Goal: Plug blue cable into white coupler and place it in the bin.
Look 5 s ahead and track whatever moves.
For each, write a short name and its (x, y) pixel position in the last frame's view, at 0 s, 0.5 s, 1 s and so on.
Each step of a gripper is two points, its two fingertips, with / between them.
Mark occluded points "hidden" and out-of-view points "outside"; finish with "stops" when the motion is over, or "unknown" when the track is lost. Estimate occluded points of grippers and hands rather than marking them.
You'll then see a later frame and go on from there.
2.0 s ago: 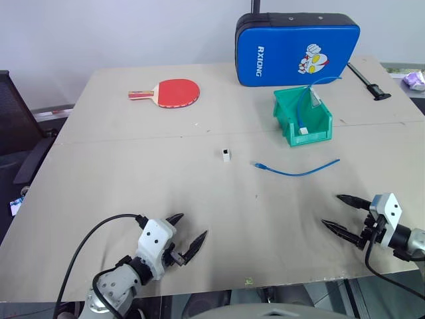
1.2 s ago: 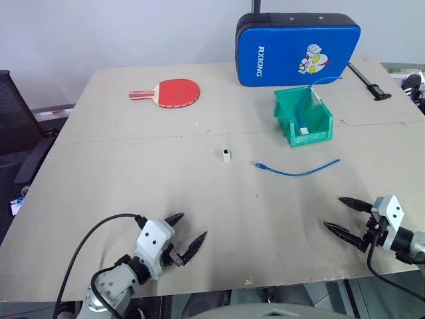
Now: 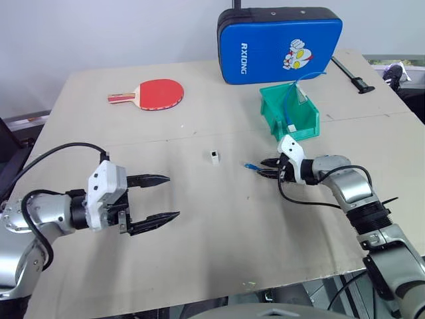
blue network cable: (287, 170) (294, 187) (291, 194) (289, 191) (292, 191) (294, 191) (299, 183) (323, 159) (332, 156) (331, 158) (336, 148)
white coupler: (215, 157) (217, 156) (216, 156) (220, 156) (224, 155) (225, 155) (226, 154) hidden hidden hidden (223, 155)
left gripper: (171, 179)/(180, 213) (179, 184)/(188, 218) (193, 193)/(197, 230) (216, 195)/(217, 232) (250, 184)/(251, 213) (257, 192)/(258, 195) (270, 187)/(270, 191) (287, 174)/(287, 177) (293, 174)/(293, 177) (290, 167)/(298, 183) (251, 159)/(265, 179)
right gripper: (256, 171)/(260, 162) (266, 193)/(267, 188) (266, 205)/(267, 191) (278, 218)/(282, 189) (308, 244)/(323, 211) (324, 251)/(341, 215) (317, 238)/(335, 207) (302, 211)/(313, 190) (291, 174)/(296, 165) (284, 161)/(287, 157) (288, 153)/(291, 149)

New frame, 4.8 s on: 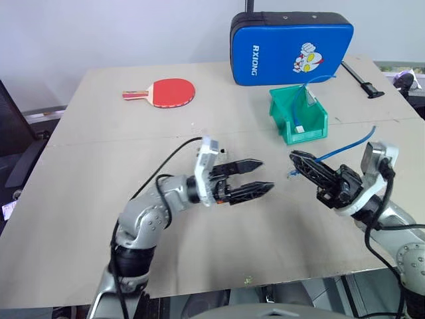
blue network cable: (334, 152) (340, 143) (343, 137) (343, 138) (344, 136) (318, 128) (297, 123) (298, 123) (298, 122) (295, 116) (290, 120)
white coupler: (223, 155) (224, 154) (224, 154) (226, 153) (229, 153) (245, 160) (255, 163) stops
left gripper: (264, 162)/(274, 184) (232, 154)/(251, 171) (214, 149)/(236, 159) (219, 149)/(233, 153) (225, 152)/(231, 154) (240, 159)/(246, 163) (251, 163)/(257, 168) stops
right gripper: (290, 156)/(292, 152) (287, 150)/(290, 146) (285, 147)/(289, 142) (286, 146)/(290, 142) (285, 143)/(289, 139) (266, 138)/(269, 134) (253, 139)/(256, 135) (256, 142)/(260, 138) (257, 143)/(261, 139) (253, 137)/(257, 134) (250, 141)/(254, 138)

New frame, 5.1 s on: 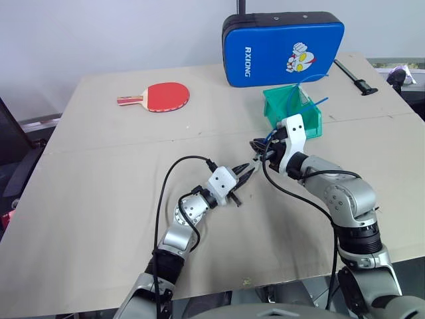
blue network cable: (289, 121) (289, 123) (287, 124) (290, 121) (294, 116) (294, 101) (296, 90) (296, 92) (317, 66) (297, 70) (287, 83)
white coupler: (254, 164) (254, 165) (253, 164) (254, 159) (256, 154) (256, 147) (258, 141) (260, 139) (288, 120) (289, 123) (285, 124)
left gripper: (250, 163)/(255, 168) (250, 163)/(255, 169) (249, 163)/(255, 168) (250, 157)/(256, 163) (253, 152)/(258, 158) (253, 144)/(259, 150) (255, 137)/(261, 144) (252, 131)/(260, 142) (217, 110)/(242, 129) (193, 110)/(218, 128) (193, 129)/(215, 152)
right gripper: (250, 143)/(253, 140) (250, 145)/(254, 142) (249, 146)/(253, 142) (251, 141)/(254, 137) (253, 135)/(257, 132) (250, 132)/(266, 127) (250, 129)/(264, 125) (251, 127)/(258, 124) (279, 108)/(286, 104) (282, 110)/(289, 107) (285, 88)/(304, 78)

